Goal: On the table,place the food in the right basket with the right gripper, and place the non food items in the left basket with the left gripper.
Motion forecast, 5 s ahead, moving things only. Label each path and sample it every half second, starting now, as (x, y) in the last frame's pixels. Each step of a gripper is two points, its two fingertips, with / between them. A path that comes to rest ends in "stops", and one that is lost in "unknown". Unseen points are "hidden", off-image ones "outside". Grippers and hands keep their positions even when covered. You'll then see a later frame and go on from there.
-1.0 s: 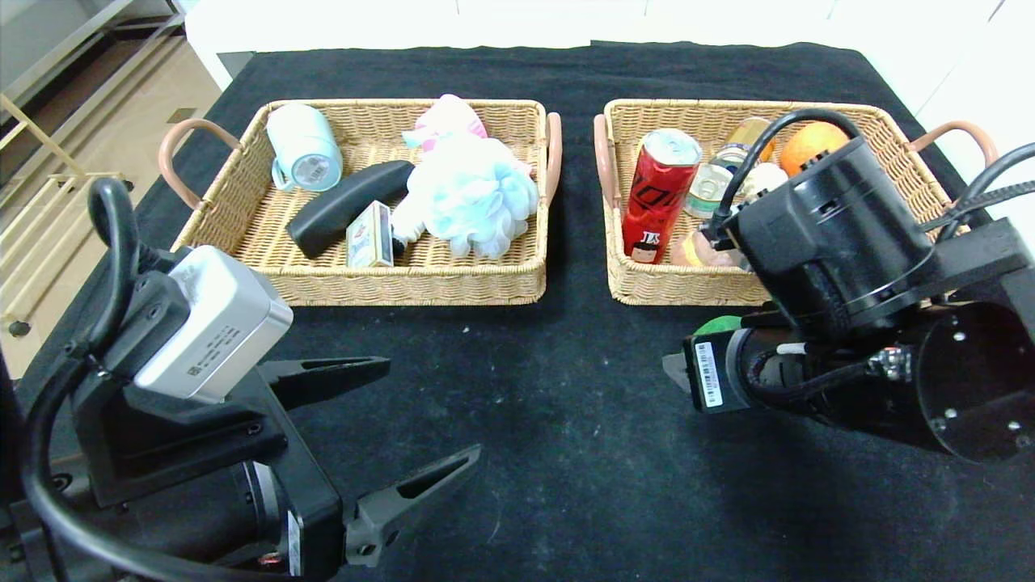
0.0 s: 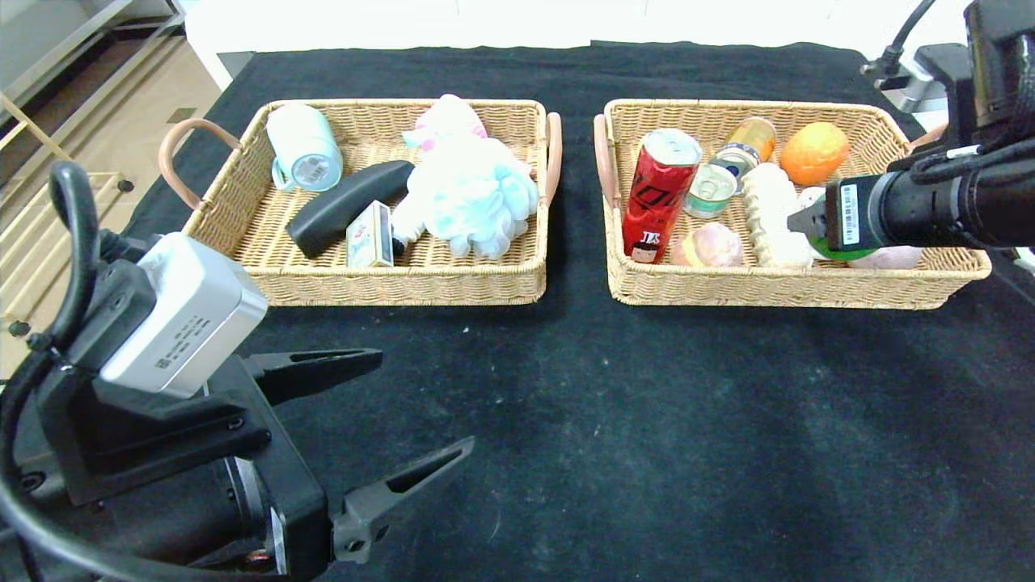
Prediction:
green lime: (841, 225) (874, 200) (868, 202) (875, 220) (877, 226) stops
left gripper: (383, 354)/(474, 440) (385, 354)/(475, 441) (385, 356)/(475, 443) (379, 353)/(470, 439) (347, 342)/(443, 418) (263, 344)/(367, 407) (98, 402)/(203, 463) (0, 453)/(100, 521) outside outside outside
right gripper: (788, 222)/(852, 200) (823, 198)/(882, 178) (815, 198)/(877, 176) (809, 208)/(894, 170) (822, 237)/(910, 199) (865, 279)/(967, 250) outside outside outside outside outside

